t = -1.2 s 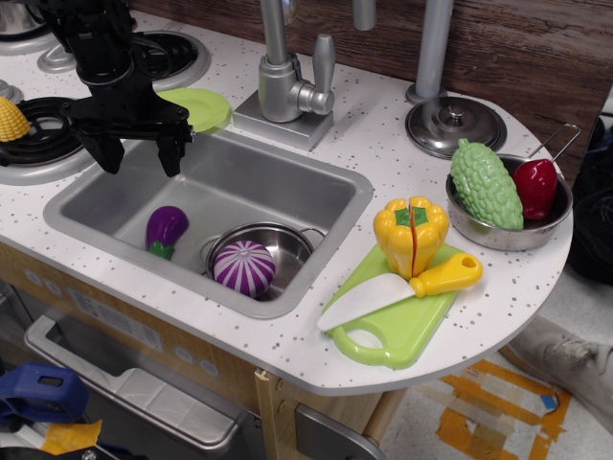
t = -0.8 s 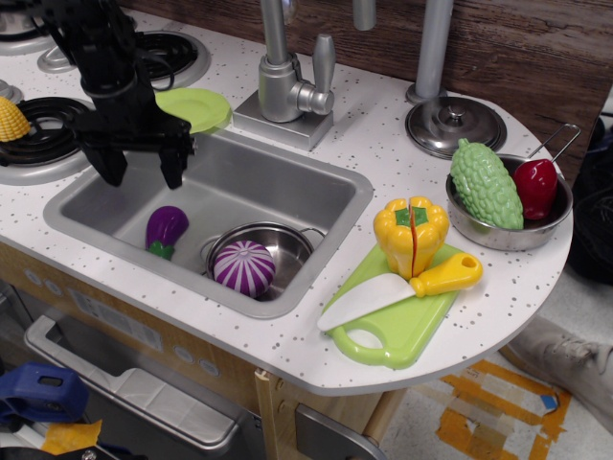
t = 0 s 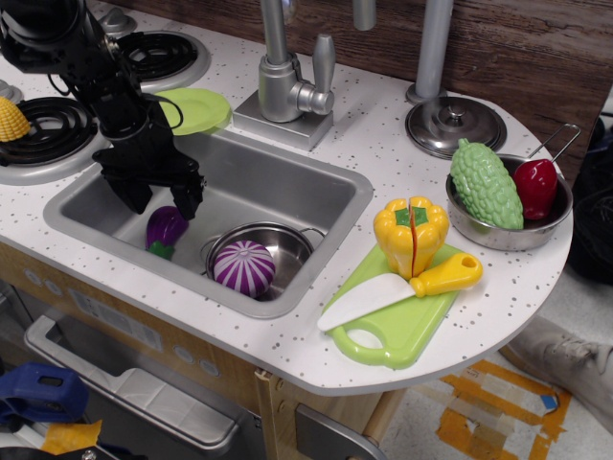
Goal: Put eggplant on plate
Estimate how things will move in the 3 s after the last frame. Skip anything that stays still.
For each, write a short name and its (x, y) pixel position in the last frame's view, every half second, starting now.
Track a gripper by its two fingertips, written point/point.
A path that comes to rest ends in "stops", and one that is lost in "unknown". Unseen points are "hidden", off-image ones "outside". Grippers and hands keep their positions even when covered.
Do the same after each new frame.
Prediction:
purple toy eggplant: (166, 231) (166, 231) (165, 232) (164, 232) (163, 235) (159, 234) (148, 213)
black robot gripper: (139, 213)/(188, 218) (139, 223)/(185, 230) (142, 225)/(187, 232) (145, 227)/(189, 235) (146, 232)/(190, 241) (141, 231)/(185, 242) (134, 210)/(178, 224)

